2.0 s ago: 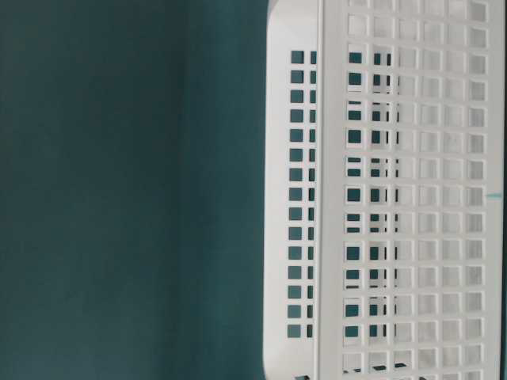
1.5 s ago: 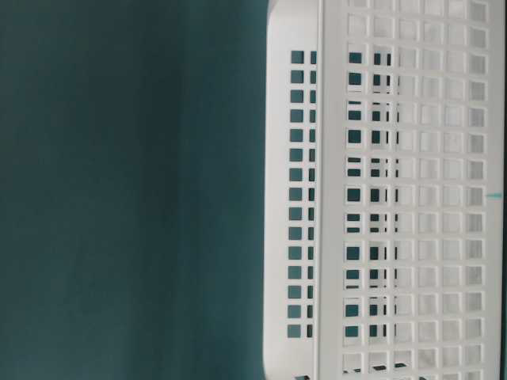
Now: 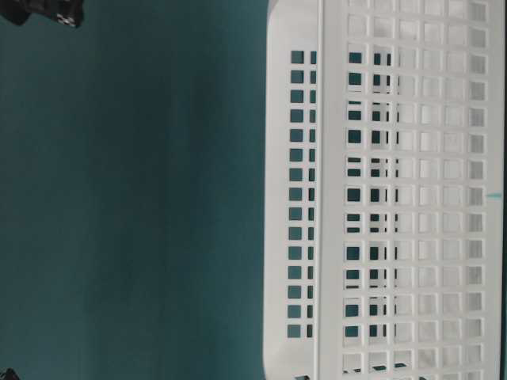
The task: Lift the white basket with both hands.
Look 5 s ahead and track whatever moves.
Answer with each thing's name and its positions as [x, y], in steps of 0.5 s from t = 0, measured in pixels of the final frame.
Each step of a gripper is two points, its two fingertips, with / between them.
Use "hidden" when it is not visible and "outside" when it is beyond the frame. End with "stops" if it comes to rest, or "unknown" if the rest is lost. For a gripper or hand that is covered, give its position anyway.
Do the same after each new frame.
white perforated plastic basket: [384, 192] [384, 192] [384, 192] [384, 192] [384, 192] [385, 191] [365, 192] [328, 194] [244, 188] [137, 179] [55, 172]
left gripper: outside outside [259, 378]/[257, 378] [306, 355]/[306, 361] [340, 352]/[340, 359] [349, 370]/[349, 373] [323, 378]/[323, 378] [278, 378]/[278, 378] [203, 378]/[203, 378] [128, 376]/[129, 378] [58, 372]/[61, 378]
right gripper: outside outside [277, 35]/[277, 32] [339, 36]/[339, 33] [379, 36]/[379, 32] [394, 18]/[386, 14] [377, 5]/[363, 0] [340, 6]/[326, 0] [249, 4]/[235, 0] [137, 1]/[123, 0] outside

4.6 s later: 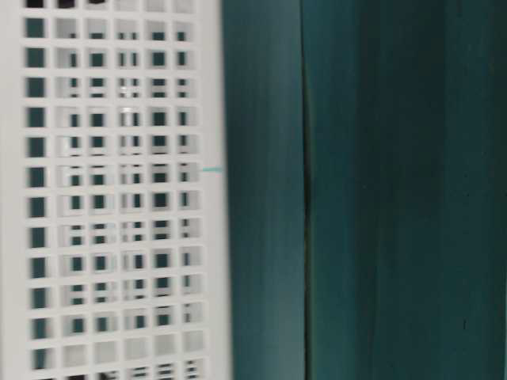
white perforated plastic basket: [109, 177] [36, 170] hidden hidden hidden [5, 187] [38, 192] [133, 192] [222, 191] [296, 191] [341, 192]
left gripper: [109, 374]/[111, 378] [40, 370]/[44, 378] outside outside outside outside outside [91, 378]/[87, 378] [174, 378]/[168, 378] [241, 378]/[233, 378] [288, 378]/[280, 378]
right gripper: [109, 0]/[95, 0] outside outside outside outside outside [52, 0]/[40, 0] [161, 2]/[146, 0] [226, 4]/[213, 0] [286, 5]/[274, 0] [330, 6]/[318, 0]

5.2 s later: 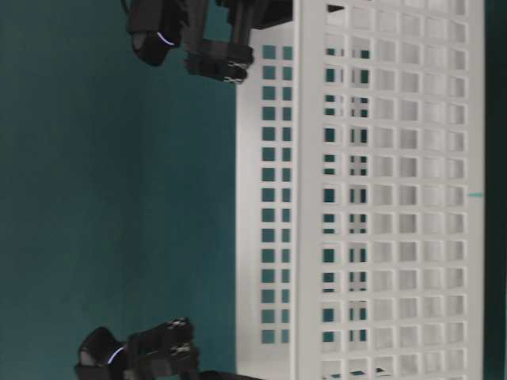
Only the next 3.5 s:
white perforated plastic basket: [360, 192] [383, 192] [385, 191] stops
left gripper: [309, 378]/[301, 378] [337, 378]/[329, 378] [341, 378]/[333, 378] [337, 370]/[331, 371] [330, 353]/[328, 357] [288, 342]/[288, 349] [151, 351]/[151, 359] outside
right gripper: [347, 7]/[335, 0] [374, 6]/[362, 0] [380, 7]/[375, 0] [383, 14]/[382, 7] [385, 24]/[385, 19] [351, 36]/[351, 32] [186, 54]/[199, 42] [70, 67]/[134, 26]

